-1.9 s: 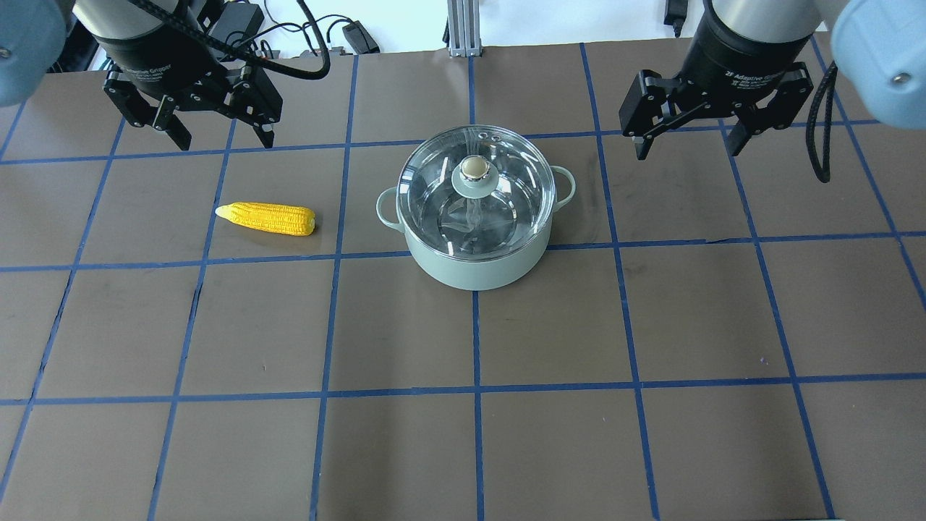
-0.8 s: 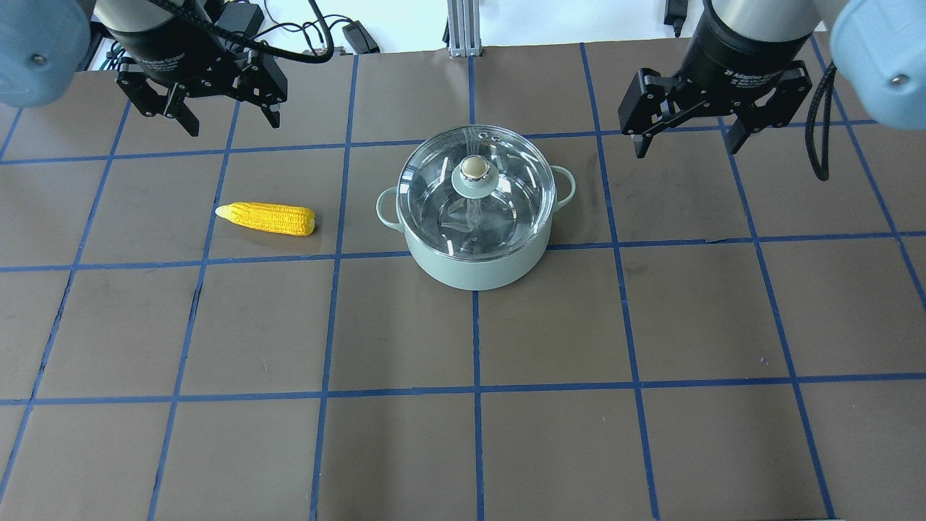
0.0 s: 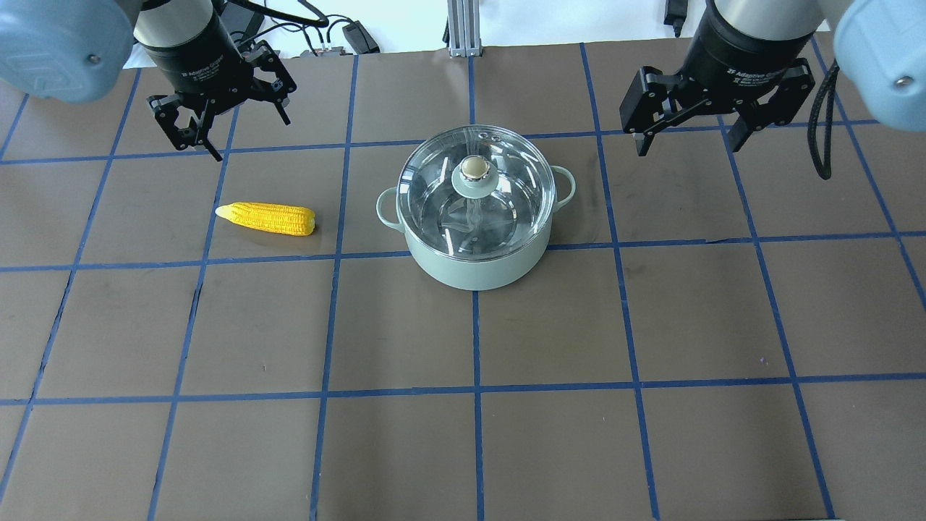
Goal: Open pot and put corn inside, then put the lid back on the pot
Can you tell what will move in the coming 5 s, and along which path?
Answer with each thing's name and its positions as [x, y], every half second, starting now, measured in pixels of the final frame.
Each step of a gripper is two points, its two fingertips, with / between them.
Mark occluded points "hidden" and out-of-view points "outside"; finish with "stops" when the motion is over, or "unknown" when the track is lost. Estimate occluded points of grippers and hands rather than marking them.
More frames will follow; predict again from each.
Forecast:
yellow corn cob: [266, 219] [266, 219] [266, 219] [266, 219] [266, 219] [266, 219] [264, 217] [252, 209] [240, 201] [224, 185] [263, 148]
glass pot lid with knob: [476, 191] [476, 191] [476, 191] [476, 191] [476, 191] [476, 191] [476, 191] [477, 189] [477, 187] [487, 177] [563, 154]
robot's left gripper: [221, 155]/[281, 121] [235, 173]/[279, 134] [235, 189]/[264, 150] [249, 195]/[262, 156] [256, 212]/[266, 174] [262, 226]/[272, 189] [268, 235]/[278, 199] [272, 234]/[279, 207] [263, 217]/[268, 198] [227, 201]/[234, 181] [262, 155]/[267, 137]
robot's right gripper: [643, 148]/[726, 145] [642, 146]/[725, 143] [644, 146]/[727, 143] [615, 125]/[692, 125] [473, 129]/[535, 135] [445, 151]/[503, 155] [449, 163]/[505, 166] [462, 164]/[500, 166] [466, 164]/[496, 165] [465, 146]/[497, 147] [544, 115]/[581, 116]

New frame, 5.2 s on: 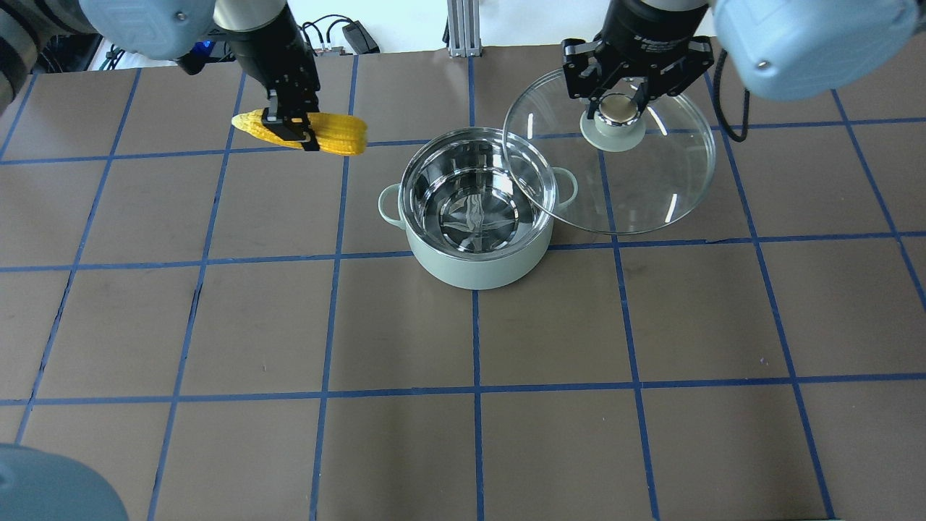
yellow corn cob: [301, 132] [413, 138] [439, 148] [464, 157] [479, 167] [476, 176] [475, 179] [478, 190] [482, 201] stops
glass pot lid with knob: [609, 148] [654, 157] [657, 163] [661, 170] [663, 174] [664, 174] [666, 175] [666, 172] [666, 169] [614, 169] [517, 170]
robot's left gripper: [314, 146]/[319, 127] [437, 152]/[438, 132] [482, 168]/[479, 150] [491, 177]/[488, 160] [493, 173]/[490, 156] [490, 185]/[487, 167] [488, 193]/[484, 170] [484, 188]/[481, 143] [435, 177]/[460, 125] [304, 136]/[352, 90] [207, 137]/[281, 114]
robot's right gripper: [591, 111]/[631, 111] [637, 119]/[681, 118] [641, 133]/[685, 132] [642, 134]/[686, 133] [642, 134]/[686, 133] [642, 134]/[686, 133] [643, 135]/[687, 133] [644, 136]/[689, 134] [647, 132]/[690, 131] [601, 117]/[640, 116] [500, 133]/[535, 133]

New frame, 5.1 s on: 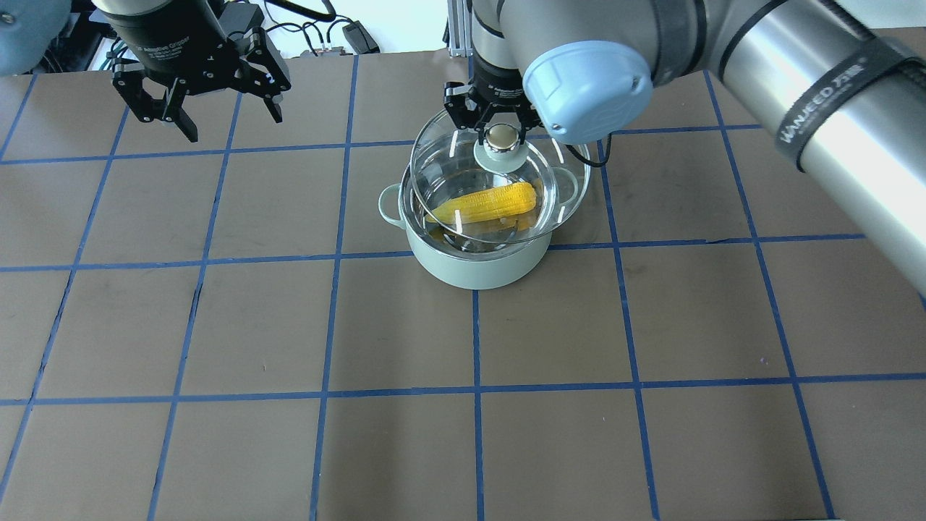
glass pot lid with knob: [501, 171] [481, 178] [477, 182] [477, 186] stops
robot's left gripper: [200, 135]/[276, 117] [199, 110]/[276, 105] [203, 110]/[278, 107] stops
robot's right gripper: [487, 137]/[521, 136] [462, 146]/[494, 146] [462, 152]/[493, 151] [463, 158]/[493, 156] [464, 160]/[494, 159] [464, 160]/[494, 159] stops

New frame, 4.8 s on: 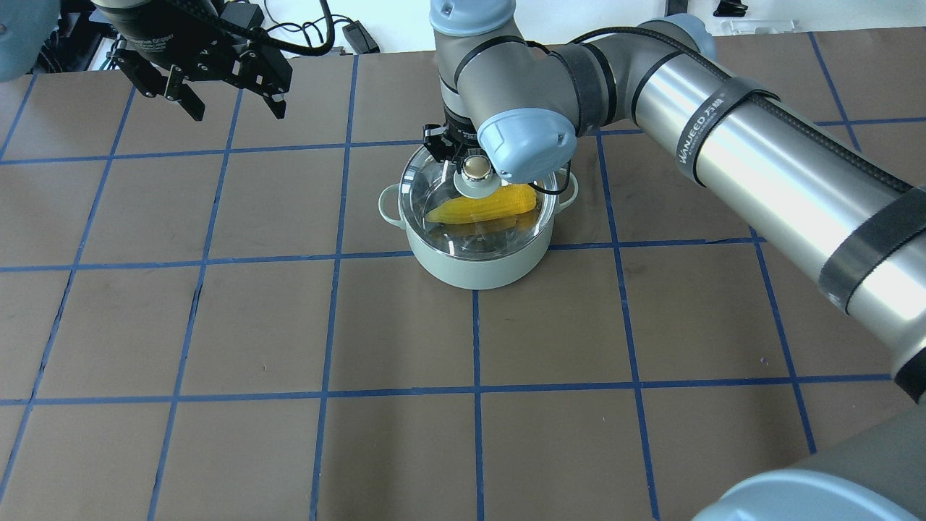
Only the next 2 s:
robot's right gripper: [464, 167]/[493, 166] [454, 167]/[504, 165] [451, 154]/[509, 152] [494, 132]/[565, 133] [615, 136]/[702, 141]

